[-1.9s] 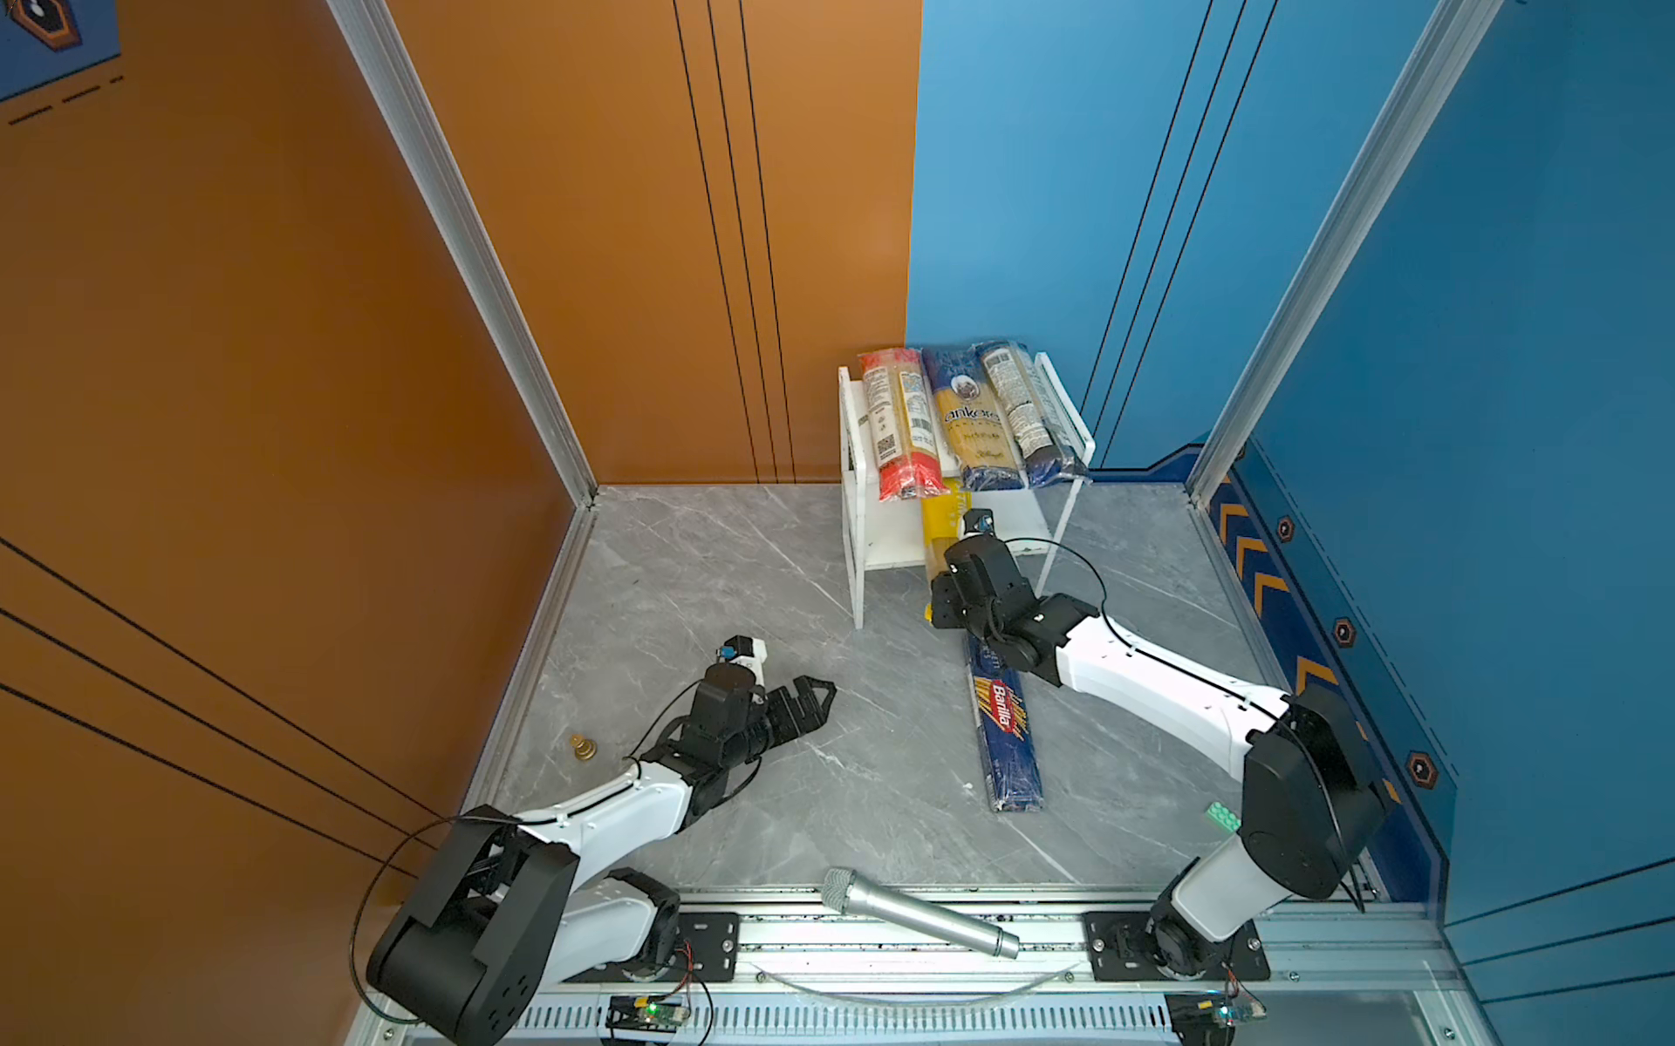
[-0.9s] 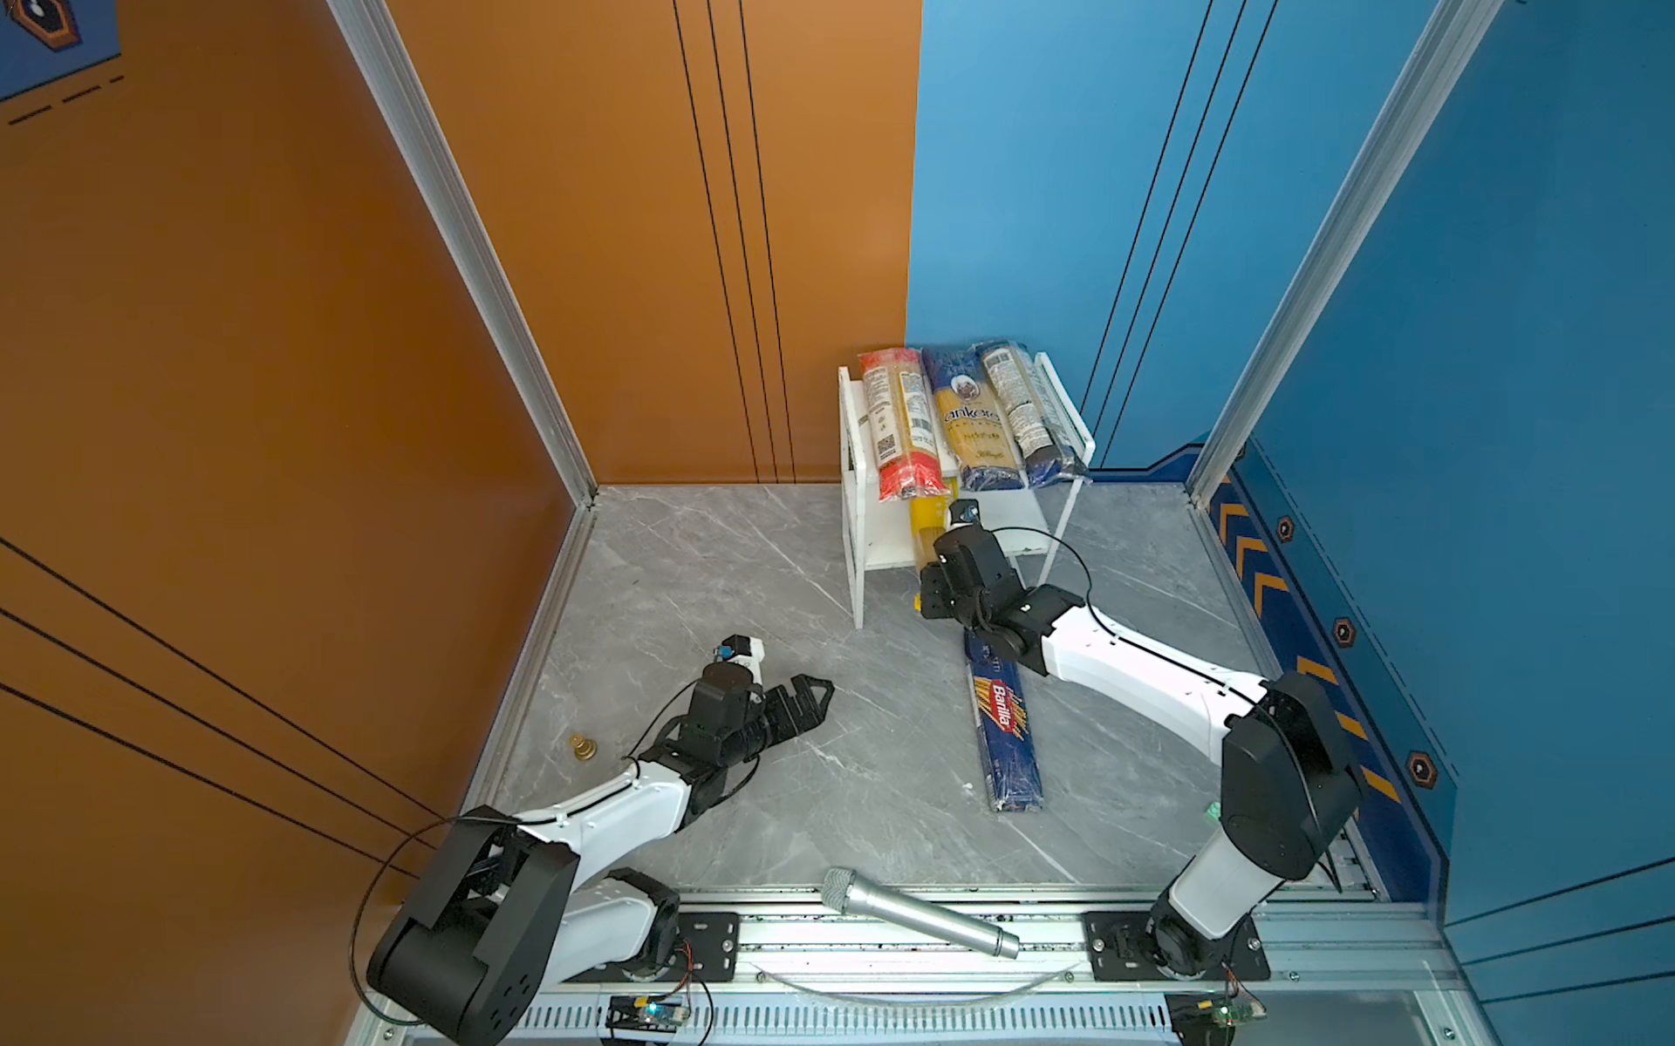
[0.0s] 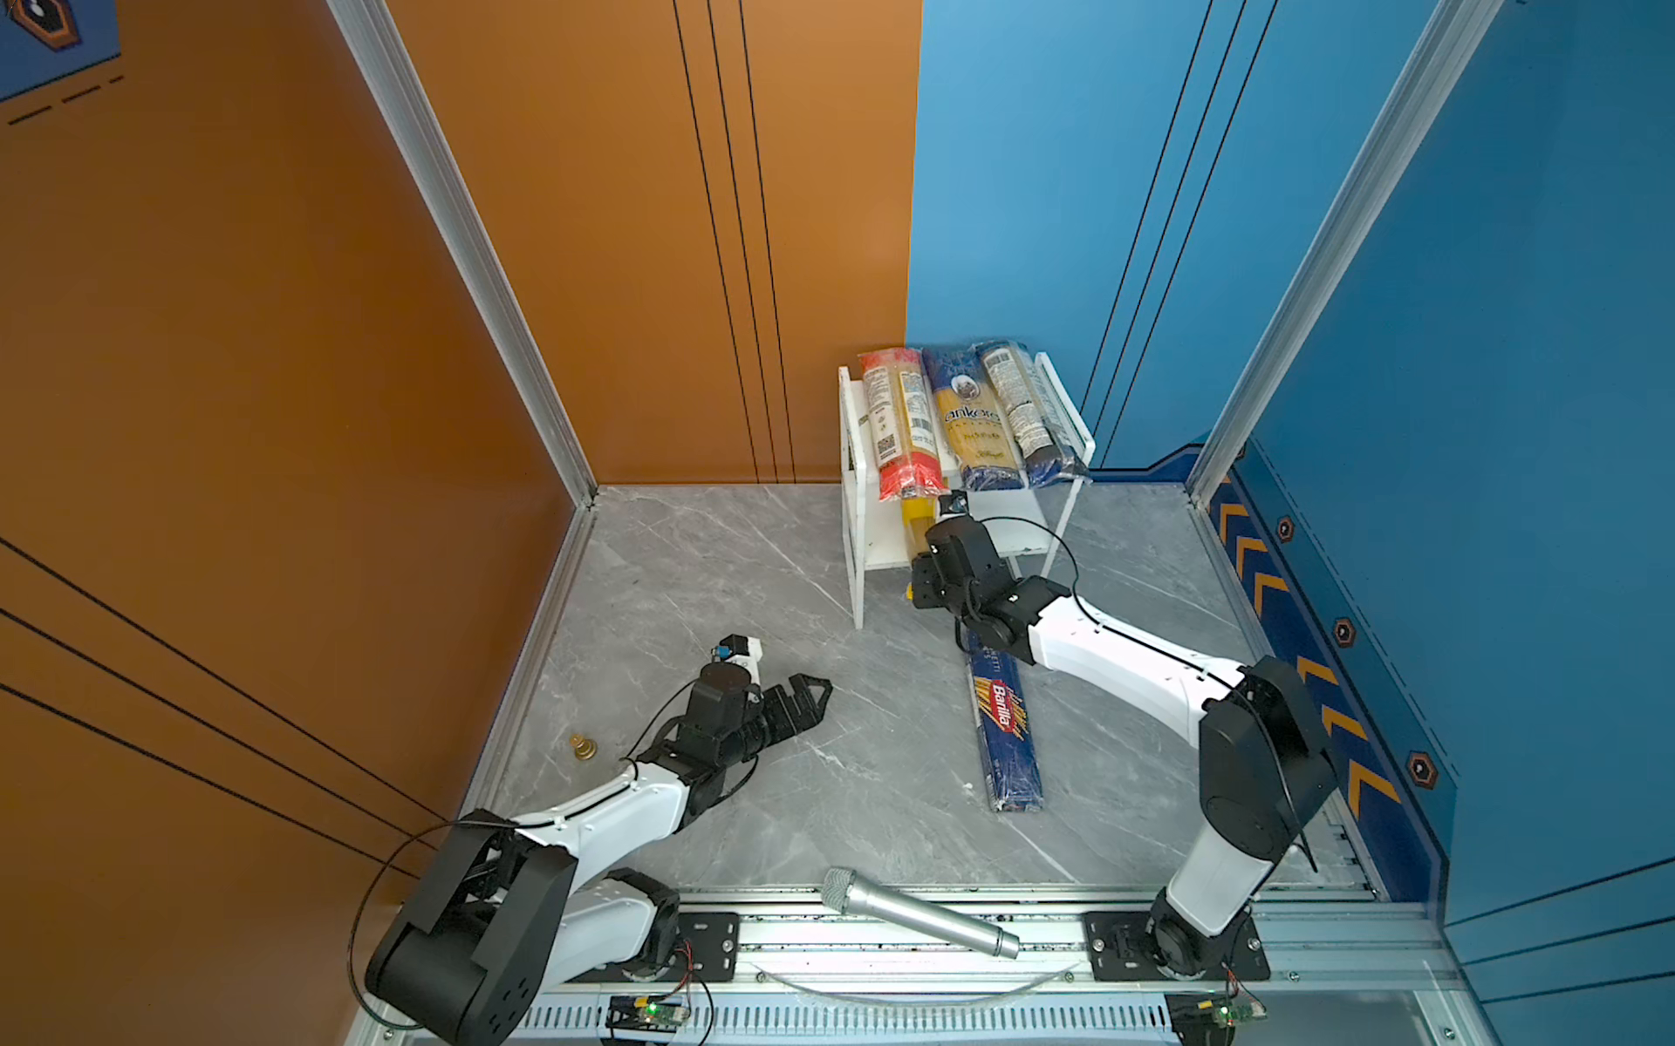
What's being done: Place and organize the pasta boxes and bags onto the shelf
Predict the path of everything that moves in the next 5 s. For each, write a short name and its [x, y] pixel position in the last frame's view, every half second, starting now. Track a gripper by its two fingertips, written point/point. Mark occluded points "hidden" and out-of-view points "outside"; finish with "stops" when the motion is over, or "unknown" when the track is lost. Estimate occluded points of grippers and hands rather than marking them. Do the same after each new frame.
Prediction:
robot's right gripper: [920, 560]/[942, 559] [921, 560]/[943, 558] [917, 548]/[946, 547] [914, 544]/[949, 543] [920, 550]/[964, 547] [922, 558]/[968, 552] [954, 608]/[1005, 598] [987, 692]/[1041, 686] [995, 760]/[1050, 758] [990, 773]/[1045, 769] [991, 780]/[1046, 776]

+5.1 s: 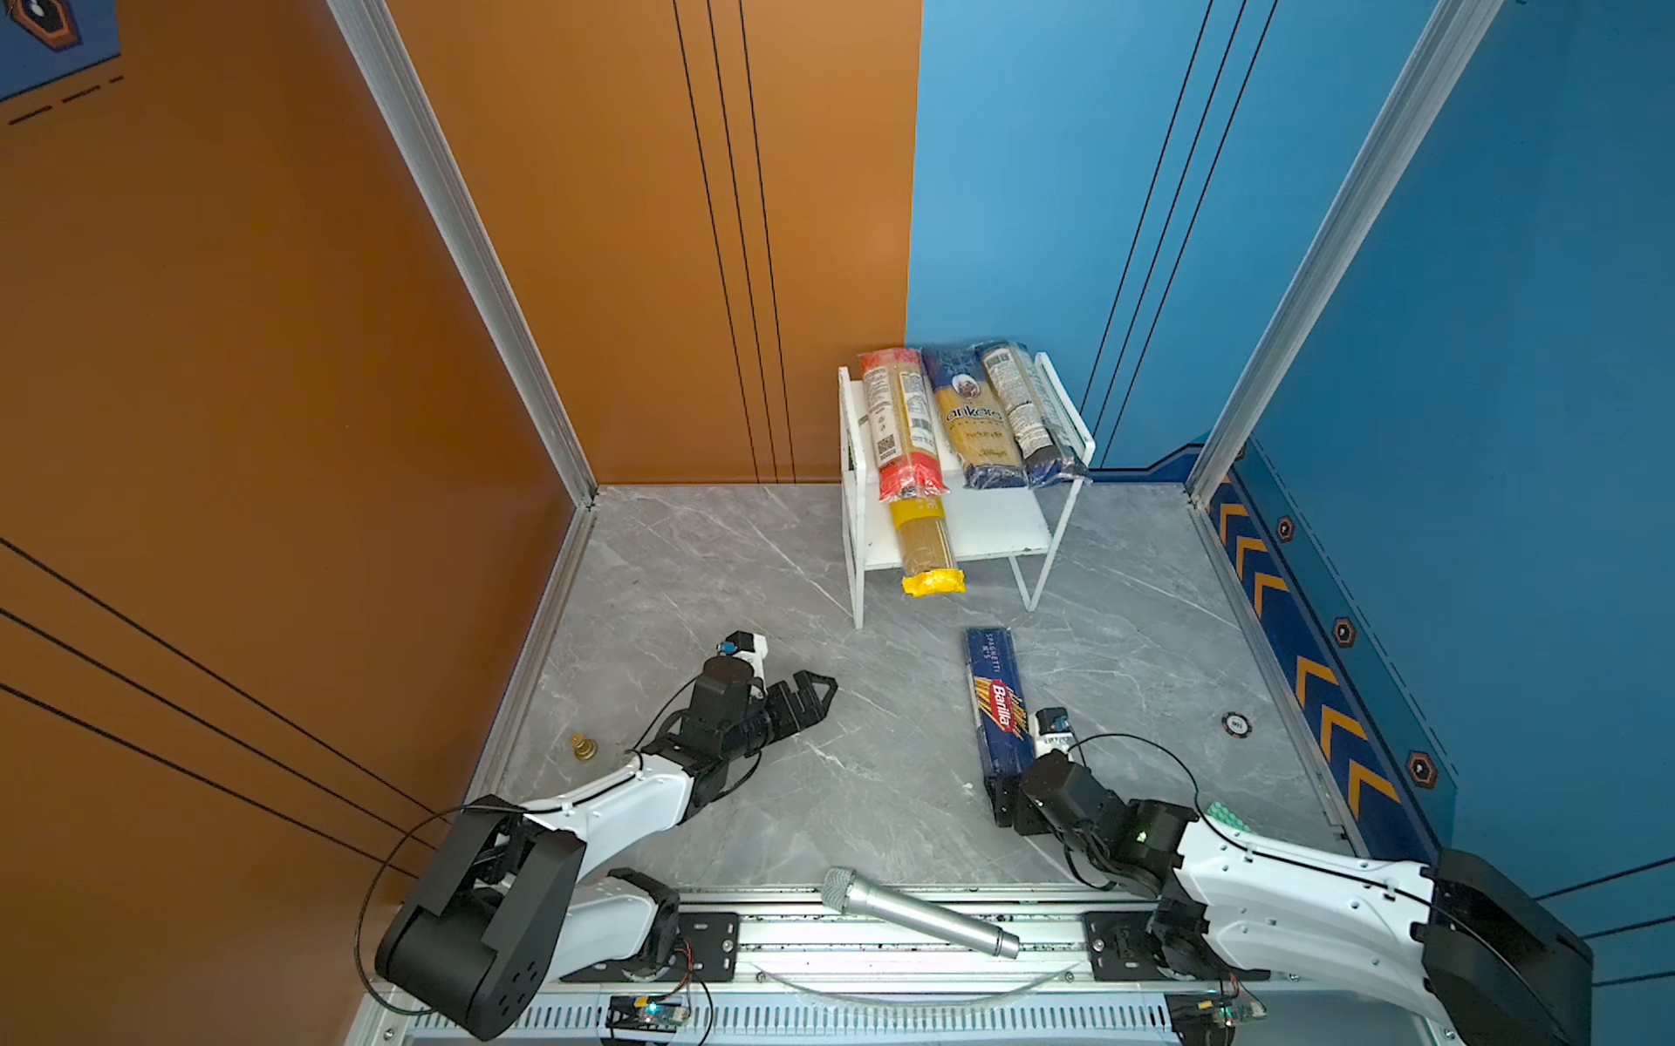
blue Barilla spaghetti pack: [1002, 717] [1002, 717] [1002, 715] [1004, 715] [1006, 718] [1013, 720] [1018, 720] [1019, 706] [1022, 678] [1028, 651] [1035, 627]
robot's right gripper: [991, 781]/[1045, 776] [988, 781]/[1036, 775] [989, 773]/[1027, 769] [995, 772]/[1023, 770] [998, 771]/[1023, 769] [1016, 777]/[1040, 775] [1023, 775]/[1047, 772] [1029, 768]/[1053, 764] [1031, 739]/[1056, 734] [1040, 716]/[1065, 711] [1045, 693]/[1071, 688]

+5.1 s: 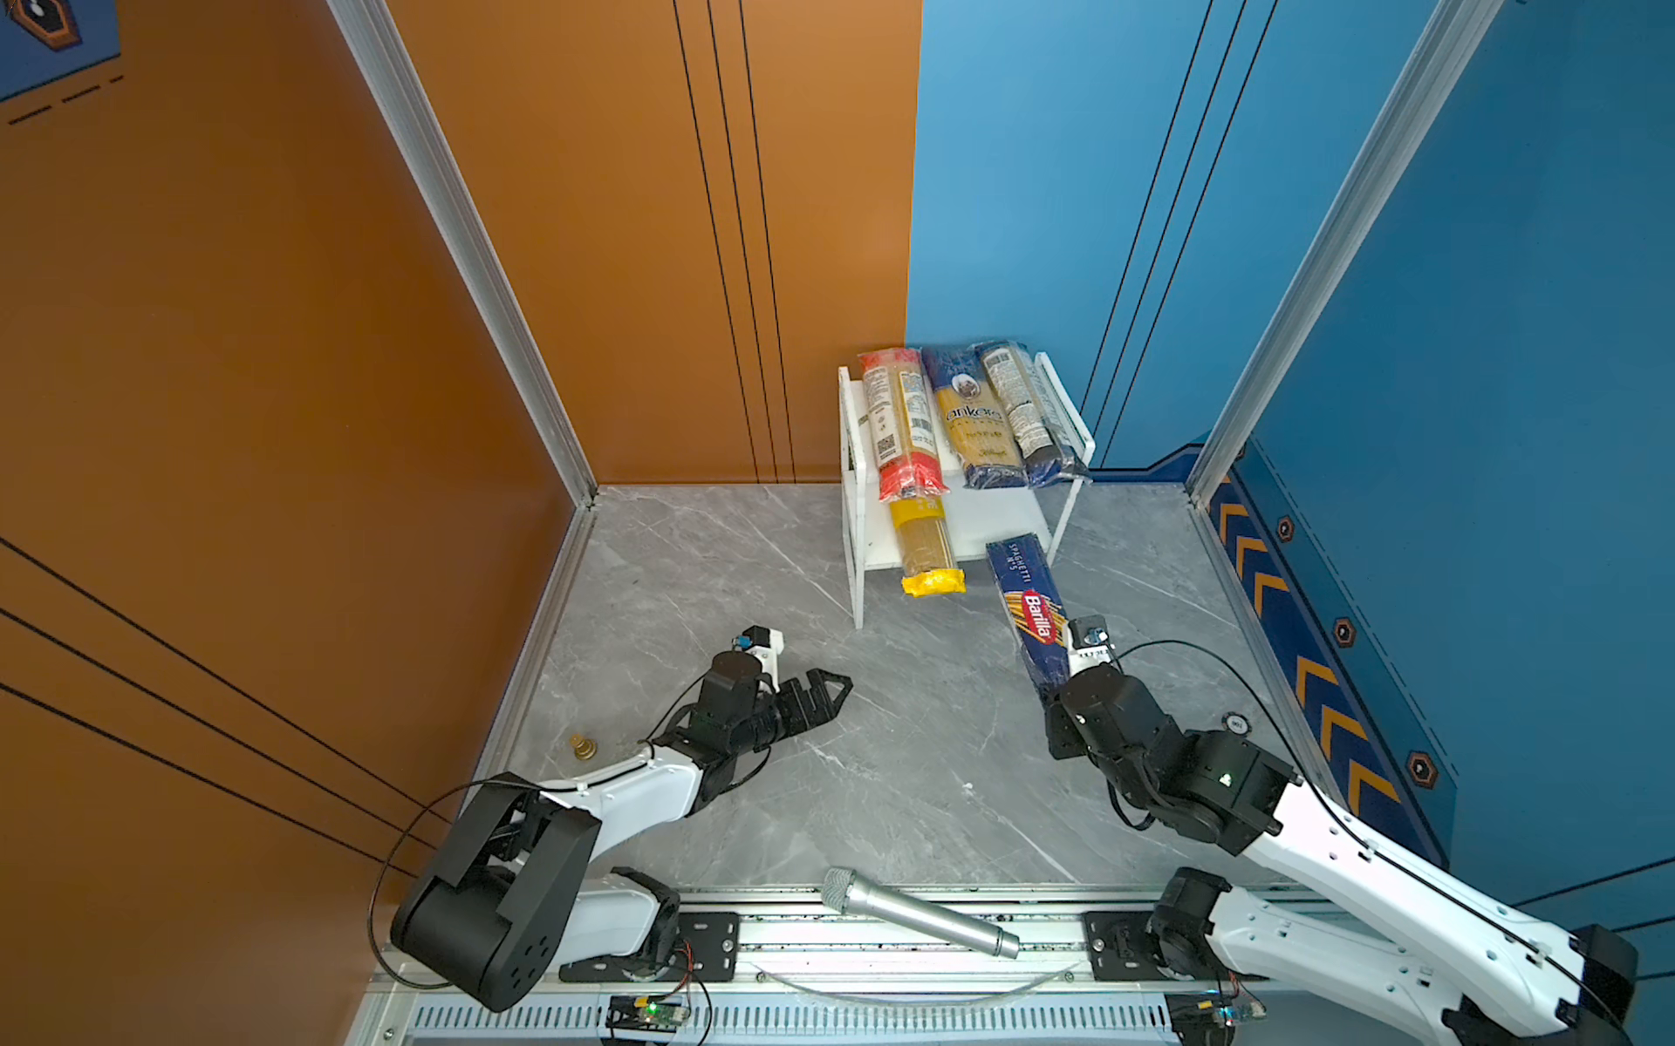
blue Barilla spaghetti pack: [1036, 622] [1030, 589] [1013, 558] [1019, 541] [1000, 533] [997, 519] stops
robot's right gripper: [1047, 687]/[1073, 682] [1033, 647]/[1059, 644] [1018, 617]/[1043, 615] [1016, 591]/[1040, 590] [997, 584]/[1020, 584] [993, 566]/[1015, 567] [989, 560]/[1011, 561] stops

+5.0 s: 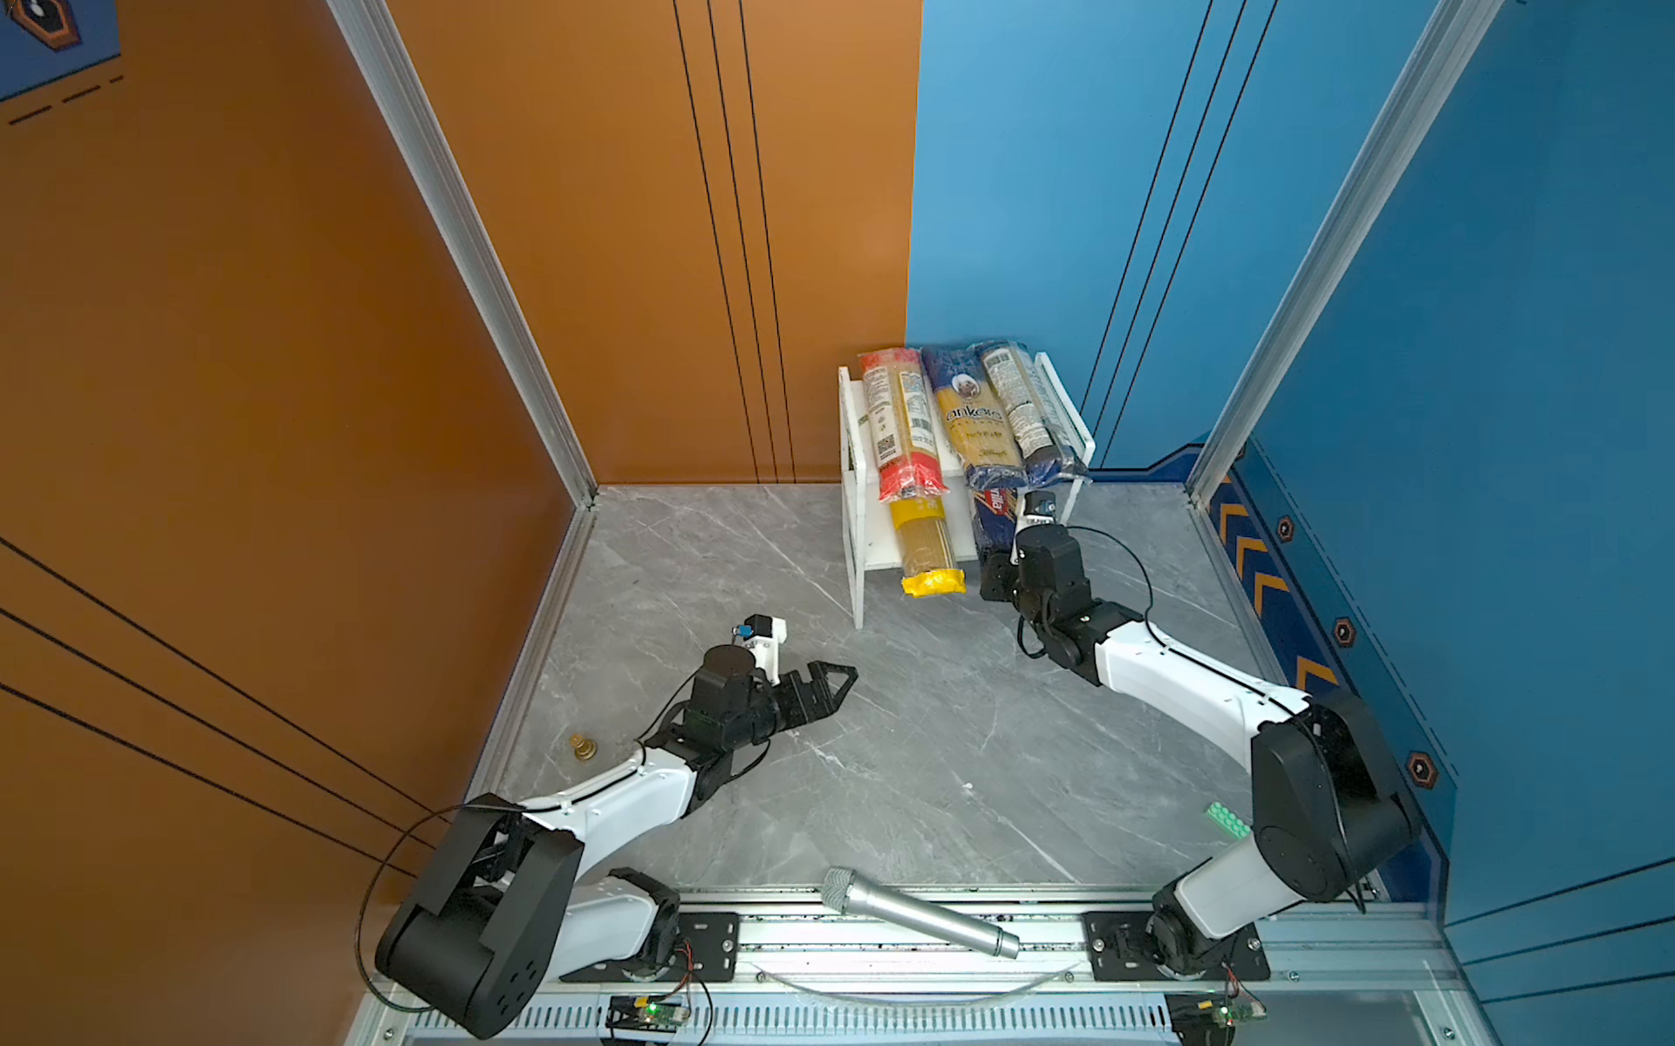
robot's left gripper: [815, 687]/[855, 673] [815, 687]/[855, 673] [814, 689]/[854, 675] [814, 688]/[853, 675] [814, 688]/[853, 674] [814, 688]/[854, 675] [816, 689]/[856, 676] [806, 669]/[852, 662] [773, 657]/[825, 654] [722, 618]/[781, 619] [685, 612]/[745, 608]
robot's right gripper: [987, 548]/[1012, 550] [988, 540]/[1018, 543] [987, 539]/[1023, 542] [991, 532]/[1034, 534] [1001, 537]/[1045, 539] [1009, 545]/[1055, 547] [1017, 563]/[1064, 564] [1032, 589]/[1080, 586] [1069, 610]/[1117, 609] [1089, 629]/[1137, 633] [1102, 623]/[1148, 630]

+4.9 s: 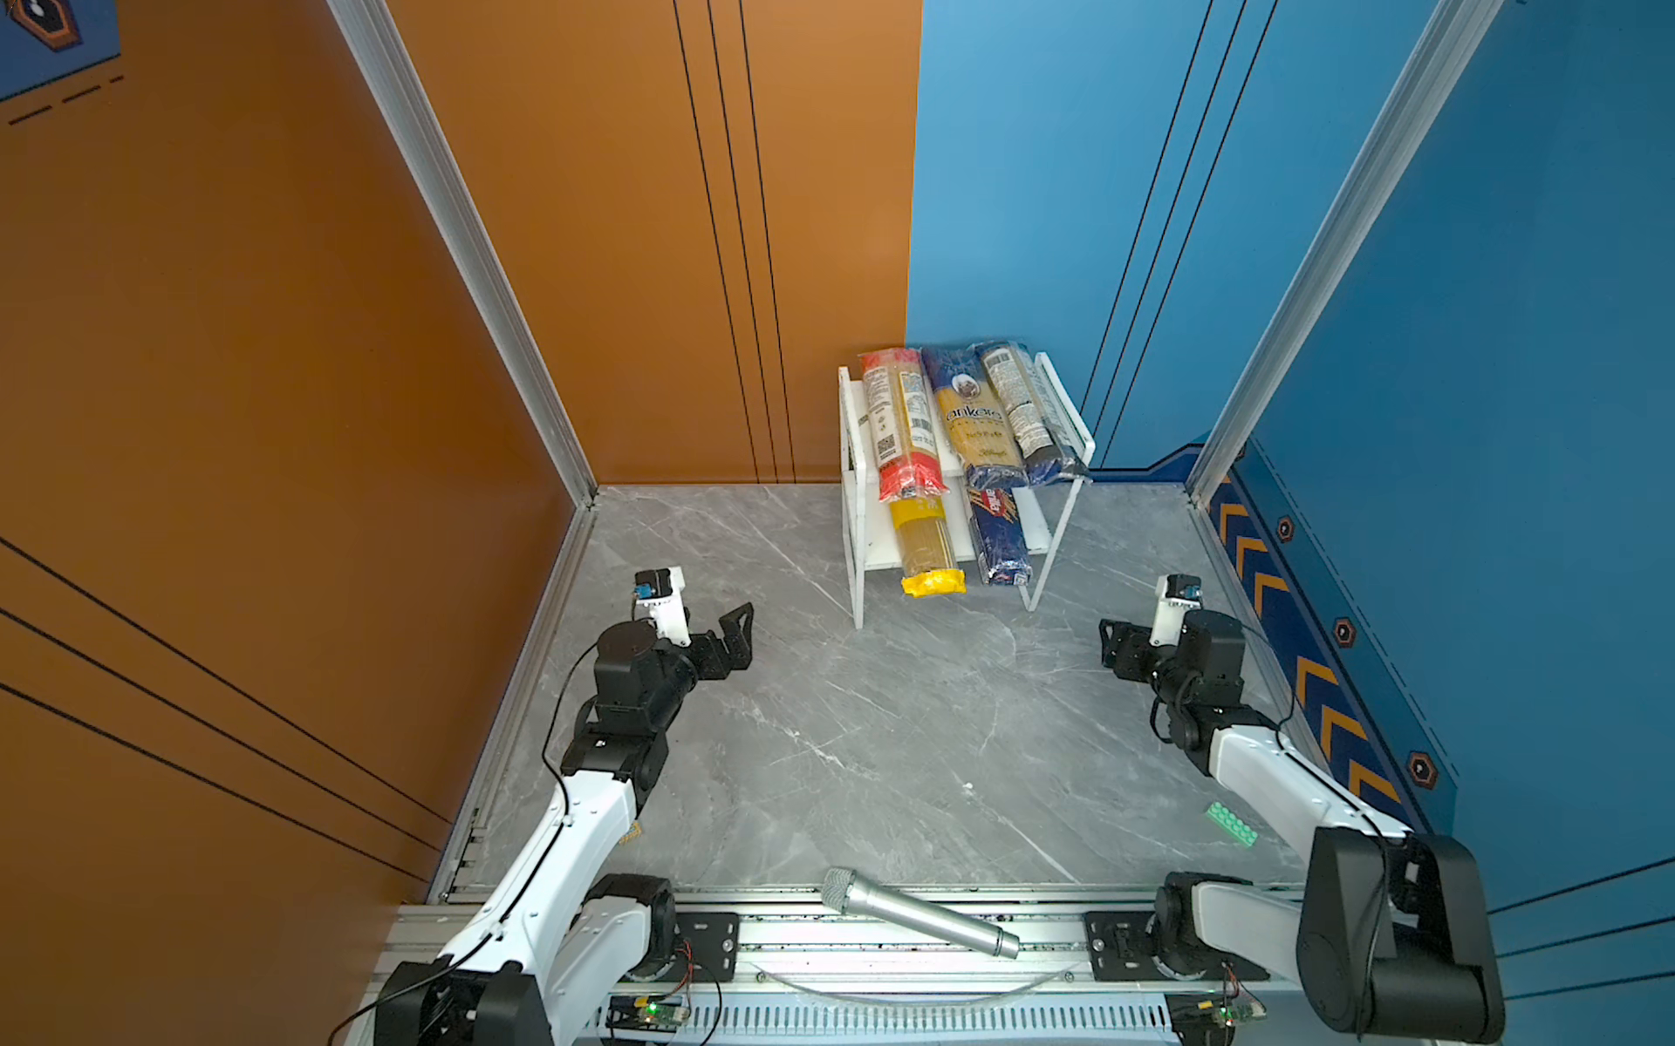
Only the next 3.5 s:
robot's left gripper: [690, 611]/[750, 608] [674, 607]/[735, 604] [660, 615]/[723, 611] [648, 629]/[712, 623] [652, 635]/[714, 632] [658, 634]/[719, 632] stops

